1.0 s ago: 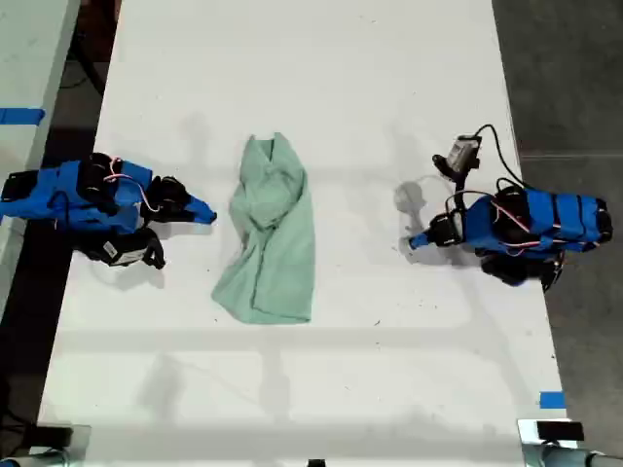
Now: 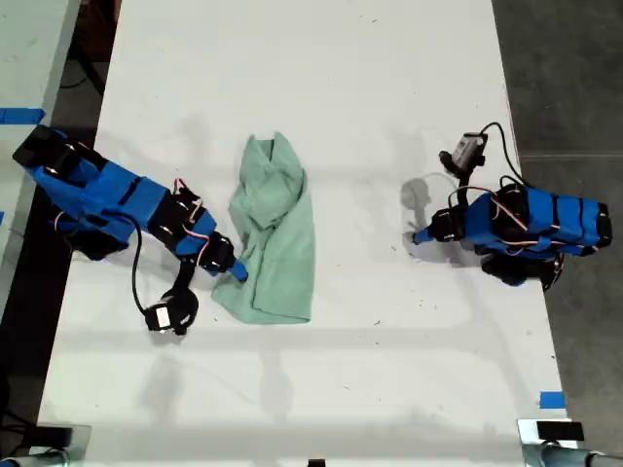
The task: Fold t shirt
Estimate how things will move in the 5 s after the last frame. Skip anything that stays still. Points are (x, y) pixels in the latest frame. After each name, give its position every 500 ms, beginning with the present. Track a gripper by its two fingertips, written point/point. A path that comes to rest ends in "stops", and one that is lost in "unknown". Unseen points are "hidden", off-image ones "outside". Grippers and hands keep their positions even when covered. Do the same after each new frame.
light green cloth: (273, 236) (273, 235) (259, 233) (261, 231) (264, 227) stops
robot's left gripper: (223, 273)/(239, 278) (219, 276)/(236, 281) (197, 264)/(198, 265) (222, 268)/(223, 268) (267, 276)/(281, 281) (248, 258)/(254, 259) (211, 242)/(212, 242) (215, 223)/(215, 223) (215, 217)/(215, 217) (216, 213)/(220, 209) (216, 206)/(216, 206)

